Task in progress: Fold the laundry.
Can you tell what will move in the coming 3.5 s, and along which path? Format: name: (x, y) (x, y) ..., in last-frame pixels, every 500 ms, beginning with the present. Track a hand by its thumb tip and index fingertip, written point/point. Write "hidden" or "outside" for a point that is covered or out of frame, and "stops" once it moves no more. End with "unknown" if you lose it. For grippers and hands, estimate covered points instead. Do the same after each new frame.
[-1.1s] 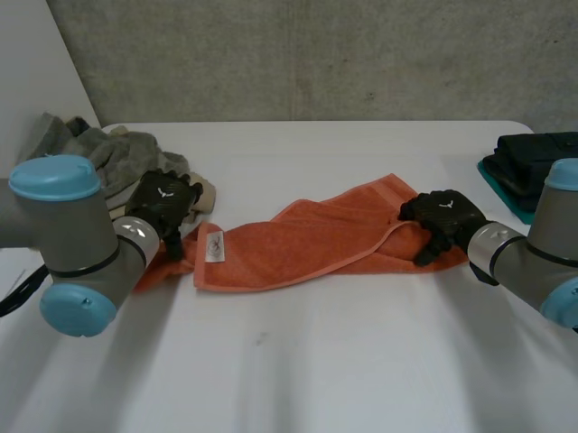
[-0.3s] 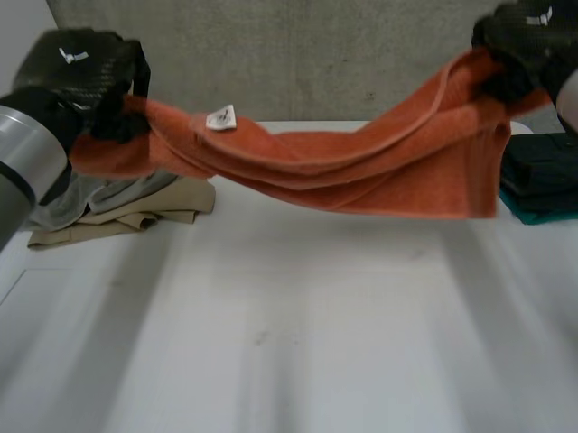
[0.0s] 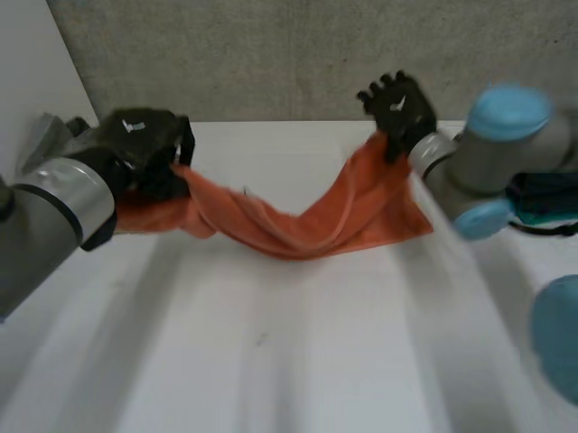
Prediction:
orange towel: (289, 209) (264, 192) (249, 141) (267, 193) (284, 111) (294, 93) (308, 211) (330, 271)
left robot hand: (183, 189)/(184, 165) (188, 141)/(185, 114) (226, 50)/(221, 14) (126, 115)/(125, 91) outside outside (133, 236)/(140, 220) (119, 325)/(134, 309)
right robot hand: (389, 161)/(360, 95) (419, 226)/(398, 158) (343, 277)/(340, 214) (476, 136)/(468, 112) outside outside (501, 235)/(489, 224) (553, 307)/(536, 300)

